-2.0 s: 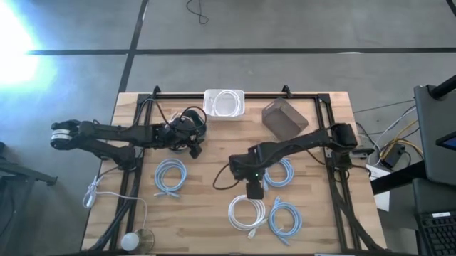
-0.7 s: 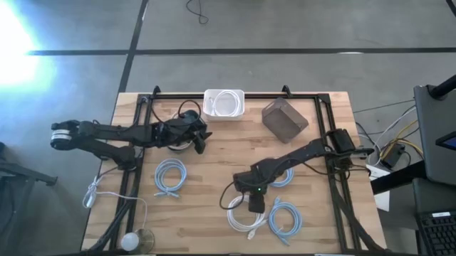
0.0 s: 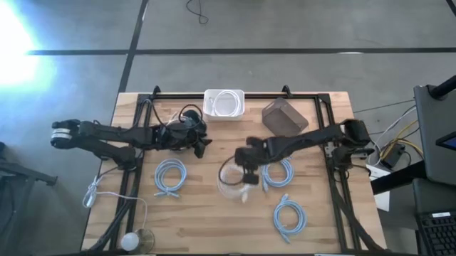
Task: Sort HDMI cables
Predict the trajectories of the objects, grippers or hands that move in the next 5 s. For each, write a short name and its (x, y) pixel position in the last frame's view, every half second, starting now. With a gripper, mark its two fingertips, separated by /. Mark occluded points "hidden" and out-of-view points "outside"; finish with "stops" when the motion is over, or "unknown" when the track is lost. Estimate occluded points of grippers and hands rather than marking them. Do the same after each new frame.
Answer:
white coiled cable: (234, 183) (230, 151) (226, 119) (223, 94) stops
blue coiled cable: (278, 172) (278, 172) (278, 172) (278, 172) (278, 172) (278, 172) (278, 172) (278, 173) (277, 175) (259, 164) (268, 114)
robot's right gripper: (244, 163)/(244, 163) (246, 114)/(246, 114) (240, 85)/(240, 85) (240, 88)/(241, 87) (237, 96)/(241, 91) (251, 124)/(255, 117) (266, 158)/(268, 151) (278, 164)/(280, 158) (277, 164)/(278, 159) (265, 150)/(266, 148) (281, 106)/(283, 105)

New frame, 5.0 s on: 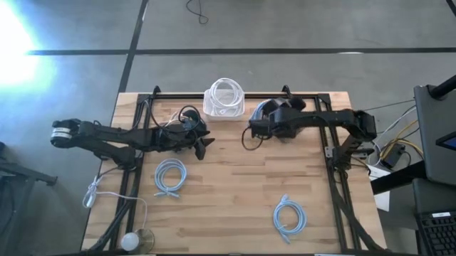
blue coiled cable: (268, 114) (277, 115) (285, 115) (288, 117) stops
blue coiled cable: (289, 218) (289, 218) (289, 218) (289, 218) (289, 218) (289, 218) (289, 218) (289, 218) (277, 197) (264, 176) (259, 150)
robot's left gripper: (210, 132)/(214, 138) (210, 132)/(214, 138) (210, 132)/(214, 138) (210, 132)/(214, 138) (210, 132)/(214, 138) (210, 132)/(214, 138) (210, 132)/(214, 138) (213, 121)/(217, 128) (212, 114)/(216, 121) (212, 114)/(216, 121) (211, 118)/(215, 125)
robot's right gripper: (281, 106)/(283, 105) (299, 104)/(301, 104) (301, 109)/(305, 107) (291, 110)/(296, 106) (277, 139)/(281, 134) (292, 187)/(294, 180) (293, 200)/(296, 194) (296, 208)/(300, 203) (292, 210)/(295, 206) (279, 194)/(279, 194) (264, 140)/(264, 140)

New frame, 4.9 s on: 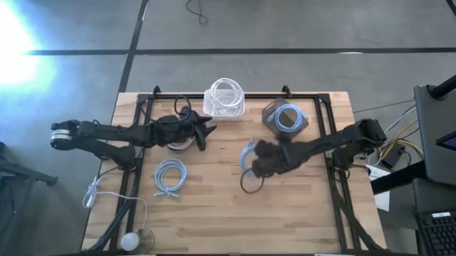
blue coiled cable: (254, 159) (276, 114) (286, 109) (290, 101) (291, 103) (292, 109) stops
grey translucent container: (285, 120) (285, 119) (290, 114) stops
robot's left gripper: (211, 117)/(216, 124) (210, 120)/(215, 127) (209, 122)/(214, 128) (209, 122)/(214, 128) (209, 123)/(213, 129) (209, 123)/(213, 129) (209, 123)/(213, 129) (209, 123)/(213, 129) (209, 123)/(213, 129) (212, 126)/(215, 133) (217, 142)/(217, 150)
robot's right gripper: (263, 150)/(263, 150) (286, 114)/(286, 114) (301, 106)/(301, 106) (299, 94)/(299, 93) (309, 97)/(309, 97) (306, 107)/(308, 107) (302, 102)/(306, 100) (297, 103)/(303, 100) (301, 112)/(306, 107) (288, 114)/(293, 110) (272, 134)/(275, 129)

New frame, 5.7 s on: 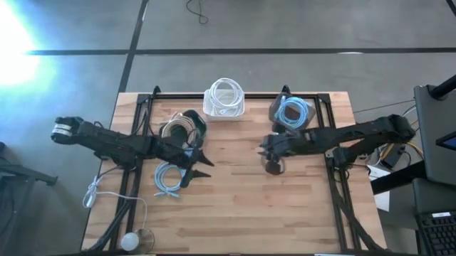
blue coiled cable: (170, 176) (170, 176) (170, 176) (170, 177) (175, 179) (196, 182) (217, 168) (221, 162) (224, 160) (226, 159) (227, 157)
robot's left gripper: (214, 165)/(212, 174) (185, 164)/(184, 172) (185, 161)/(183, 170) (184, 165)/(182, 173) (186, 167)/(184, 173) (203, 172)/(203, 172) (222, 149)/(222, 149) (226, 146)/(226, 146) (224, 147)/(224, 148) (227, 149)/(227, 150) (227, 149)/(227, 150)
robot's right gripper: (258, 153)/(259, 147) (263, 151)/(264, 145) (262, 151)/(262, 146) (262, 151)/(262, 146) (262, 151)/(262, 146) (262, 151)/(262, 146) (250, 151)/(251, 146) (235, 156)/(237, 151) (230, 153)/(232, 148) (231, 155)/(232, 151) (232, 153)/(232, 152)

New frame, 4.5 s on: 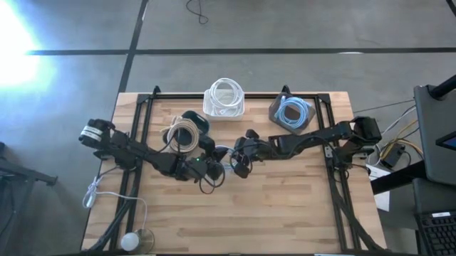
blue coiled cable: (226, 159) (227, 157) (238, 141) (266, 117) (286, 109) (291, 109) (292, 110) stops
robot's left gripper: (227, 149)/(227, 150) (227, 149)/(227, 150) (226, 146)/(228, 152) (226, 145)/(228, 152) (225, 145)/(227, 151) (225, 142)/(227, 149) (225, 142)/(227, 149) (225, 142)/(227, 149) (225, 142)/(227, 149) (223, 139)/(226, 145) (207, 128)/(211, 135)
robot's right gripper: (231, 155)/(232, 151) (232, 153)/(232, 152) (243, 143)/(243, 142) (271, 119)/(271, 118) (298, 105)/(299, 105) (294, 109)/(294, 109) (295, 104)/(295, 103) (298, 113)/(299, 112) (297, 115)/(302, 111) (298, 99)/(304, 95) (286, 105)/(289, 100)

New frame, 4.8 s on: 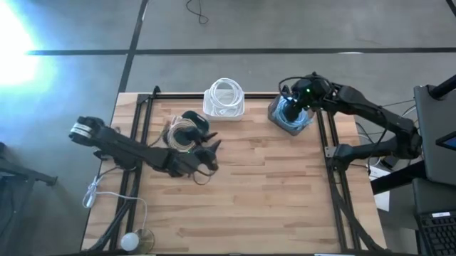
robot's left gripper: (217, 133)/(220, 139) (188, 124)/(192, 131) (182, 130)/(185, 136) (175, 130)/(177, 136) (172, 132)/(175, 138) (178, 144)/(179, 151) stops
robot's right gripper: (287, 103)/(292, 98) (286, 121)/(287, 115) (291, 142)/(291, 135) (300, 142)/(299, 135) (293, 144)/(293, 137) (290, 147)/(290, 140) stops

